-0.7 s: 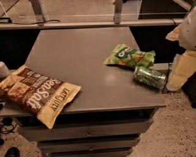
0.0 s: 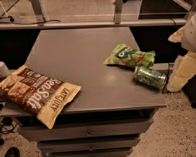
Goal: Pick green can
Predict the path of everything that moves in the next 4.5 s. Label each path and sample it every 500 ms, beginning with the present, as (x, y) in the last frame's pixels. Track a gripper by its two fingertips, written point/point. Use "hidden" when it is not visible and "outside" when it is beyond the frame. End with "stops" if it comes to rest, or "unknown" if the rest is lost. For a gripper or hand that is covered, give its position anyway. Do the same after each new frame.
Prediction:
green soda can: (150, 77) (150, 77) (150, 77) (150, 77) (150, 77) (150, 77) (149, 77) (149, 77) (148, 74) (148, 71)
robot gripper: (171, 90)/(169, 39) (169, 91)/(175, 46) (166, 93)/(179, 53) (163, 95)/(179, 60) (158, 96)/(176, 66) (153, 94)/(171, 68) (152, 92)/(166, 72) (152, 90)/(161, 75) (153, 86)/(161, 72) (153, 83)/(161, 69)

